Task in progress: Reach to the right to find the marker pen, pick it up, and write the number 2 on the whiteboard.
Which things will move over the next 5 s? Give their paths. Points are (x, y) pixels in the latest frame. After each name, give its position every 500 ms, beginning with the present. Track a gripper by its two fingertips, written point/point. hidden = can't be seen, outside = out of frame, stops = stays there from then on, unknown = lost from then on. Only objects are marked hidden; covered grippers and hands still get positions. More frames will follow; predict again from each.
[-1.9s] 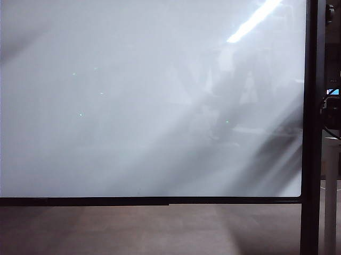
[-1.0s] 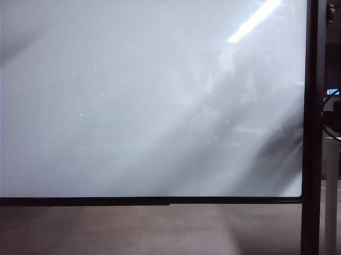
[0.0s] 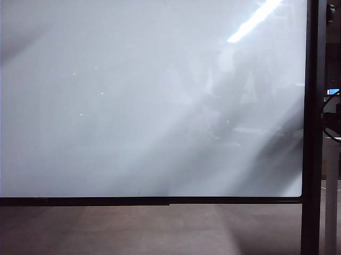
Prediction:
marker pen: hidden hidden hidden hidden hidden hidden hidden (188, 15) (194, 14) (196, 13) (197, 16)
black robot gripper: (338, 122)/(339, 129) (338, 122)/(339, 128) (338, 119)/(339, 126) (337, 110)/(339, 117) outside outside outside (194, 7)/(200, 13) (199, 6)/(205, 12) (201, 6)/(207, 12) (202, 10)/(208, 16)

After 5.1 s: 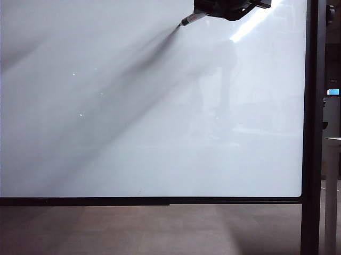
marker pen: (198, 16) (199, 15) (206, 13) (210, 15) (213, 18) (213, 22) (212, 28) (203, 14) (205, 24) (202, 28) (204, 30)
black robot gripper: (202, 10)/(208, 16) (204, 10)/(210, 15) (210, 8)/(216, 14) (213, 10)/(219, 15) (215, 13)/(221, 19) (215, 17)/(221, 23) (215, 22)/(221, 28) (210, 7)/(216, 13) (212, 16)/(218, 22) (208, 21)/(213, 27) (210, 24)/(216, 29)

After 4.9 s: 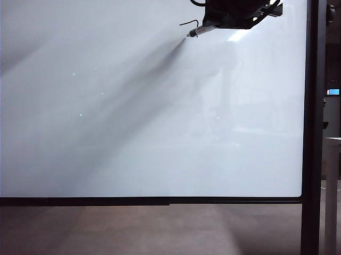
marker pen: (205, 29) (202, 33) (200, 34) (200, 35) (201, 34) (203, 34) (206, 33) (212, 33) (211, 27) (210, 24) (209, 29)
black robot gripper: (210, 23)/(216, 29) (208, 27)/(214, 32) (206, 28)/(212, 34) (205, 30)/(212, 35) (207, 29)/(212, 34) (208, 29)/(214, 34) (211, 28)/(217, 33) (216, 29)/(223, 35) (216, 22)/(222, 27) (216, 18)/(222, 23) (216, 24)/(222, 30)

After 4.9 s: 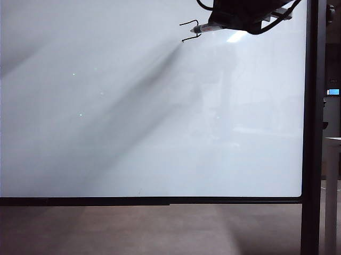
marker pen: (210, 28) (203, 35) (206, 34) (203, 36) (201, 39) (201, 40) (201, 41) (201, 41) (200, 50) (200, 54) (201, 57)
black robot gripper: (217, 23)/(224, 29) (211, 31)/(216, 37) (213, 30)/(218, 37) (210, 33)/(215, 40) (208, 35)/(212, 42) (207, 36)/(212, 44) (207, 37)/(211, 45) (207, 38)/(212, 46) (207, 47)/(212, 54) (206, 51)/(212, 58) (207, 54)/(213, 60)

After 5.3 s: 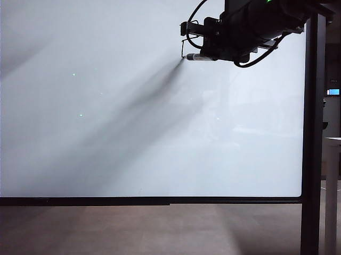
marker pen: (202, 57) (206, 58) (211, 58) (219, 51) (230, 36) hidden hidden hidden hidden hidden hidden
black robot gripper: (208, 54)/(214, 61) (213, 55)/(219, 63) (217, 56)/(223, 65) (224, 50)/(230, 58) (234, 32)/(240, 40) outside outside outside outside outside outside

